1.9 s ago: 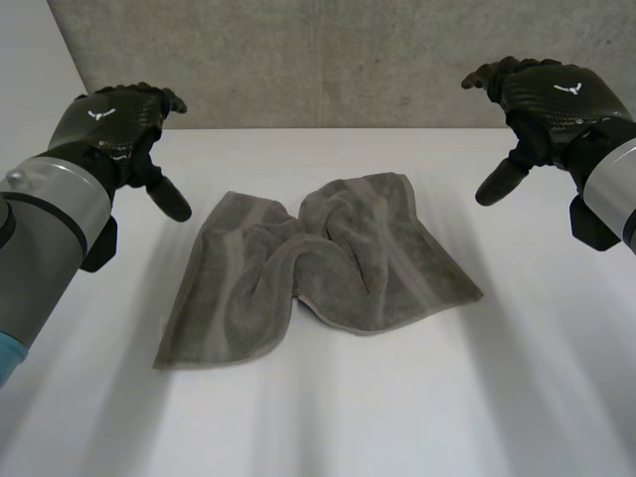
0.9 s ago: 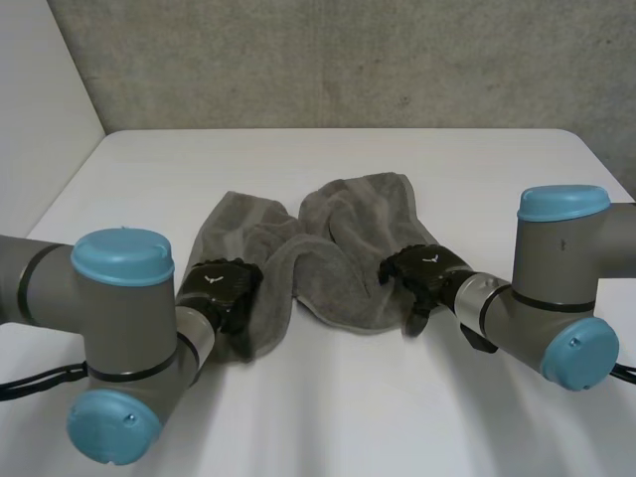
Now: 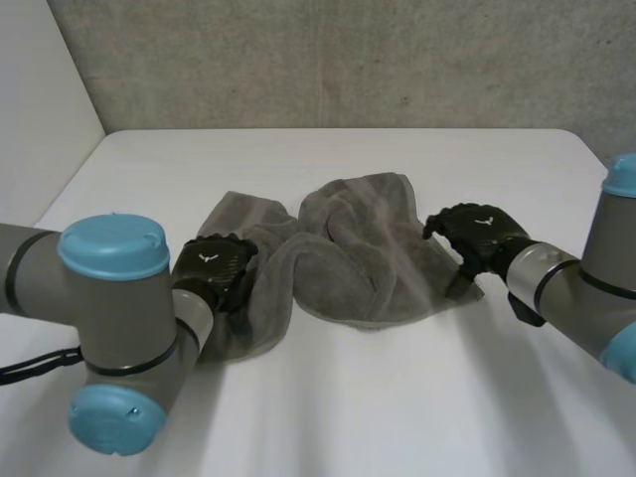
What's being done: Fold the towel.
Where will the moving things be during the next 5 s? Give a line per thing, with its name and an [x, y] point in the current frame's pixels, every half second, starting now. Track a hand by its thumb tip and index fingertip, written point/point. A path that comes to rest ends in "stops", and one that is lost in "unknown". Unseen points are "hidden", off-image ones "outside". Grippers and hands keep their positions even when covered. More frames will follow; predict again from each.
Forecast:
left robot hand: [242, 338]/[254, 251] [229, 348]/[243, 267] [227, 347]/[242, 267] [224, 346]/[239, 267] [222, 345]/[237, 267] [224, 348]/[237, 268] [224, 348]/[237, 268] [223, 348]/[237, 268] [211, 373]/[229, 290] [191, 380]/[212, 306] [179, 356]/[199, 299]
right robot hand: [452, 294]/[426, 235] [477, 314]/[450, 268] [470, 302]/[451, 270] [472, 293]/[455, 264] [475, 289]/[458, 261] [477, 300]/[459, 271] [476, 292]/[456, 269] [475, 277]/[457, 260] [485, 258]/[472, 243] [490, 252]/[480, 237] [494, 250]/[484, 234]

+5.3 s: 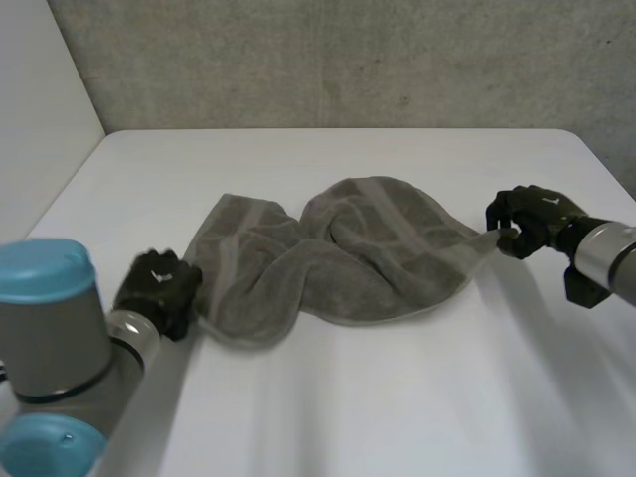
gray towel: [328, 257] [323, 241] [319, 225] [314, 209] [321, 216] [319, 198] [328, 173] [336, 235] stops
left robot hand: [180, 333]/[197, 286] [164, 287]/[178, 249] [149, 241]/[160, 211] [133, 195]/[141, 174] [78, 154]/[85, 134] [124, 129]/[131, 110] [153, 154]/[161, 134] [139, 207]/[148, 185] [153, 202]/[162, 180] [161, 202]/[168, 184] [167, 209]/[169, 162]
right robot hand: [502, 244]/[493, 228] [501, 221]/[491, 205] [501, 198]/[488, 182] [500, 175]/[486, 159] [574, 144]/[560, 124] [525, 117]/[514, 98] [518, 147]/[506, 126] [547, 197]/[534, 180] [529, 204]/[518, 186] [511, 203]/[502, 184] [504, 209]/[494, 157]

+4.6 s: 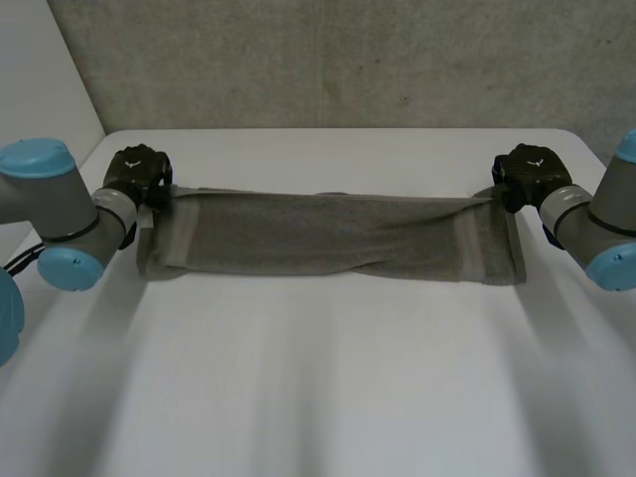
gray towel: [333, 236] [333, 238] [333, 238] [333, 238] [331, 237] [337, 237] [348, 247] [345, 253] [339, 258] [333, 263] [340, 266]
left robot hand: [162, 203]/[168, 185] [168, 211]/[170, 156] [161, 241]/[171, 172] [155, 278]/[174, 210] [156, 285]/[176, 220] [163, 276]/[178, 243] [157, 282]/[175, 234] [167, 271]/[185, 210] [183, 254]/[199, 184] [199, 237]/[213, 158] [214, 241]/[229, 159]
right robot hand: [508, 203]/[499, 184] [503, 211]/[493, 151] [509, 236]/[489, 174] [508, 278]/[491, 239] [519, 264]/[505, 242] [530, 256]/[518, 238] [553, 250]/[543, 234] [512, 247]/[494, 212] [454, 245]/[426, 187] [396, 244]/[357, 162] [406, 241]/[372, 174]

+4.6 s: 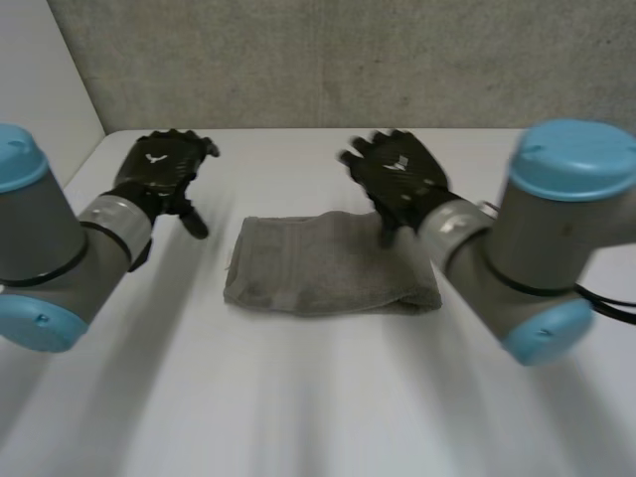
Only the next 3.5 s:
gray towel: [332, 264] [342, 266] [352, 268] [344, 273] [323, 280] [321, 284] [316, 290] [314, 288]
left robot hand: [202, 234]/[216, 153] [217, 243]/[232, 160] [232, 253]/[248, 168] [240, 257]/[255, 171] [257, 261]/[272, 175] [285, 297]/[299, 217] [277, 335]/[287, 259] [265, 323]/[278, 242]
right robot hand: [385, 243]/[344, 157] [411, 241]/[379, 178] [438, 238]/[413, 198] [392, 275]/[364, 239] [334, 321]/[299, 255] [380, 306]/[356, 223] [378, 311]/[357, 235] [395, 319]/[370, 241]

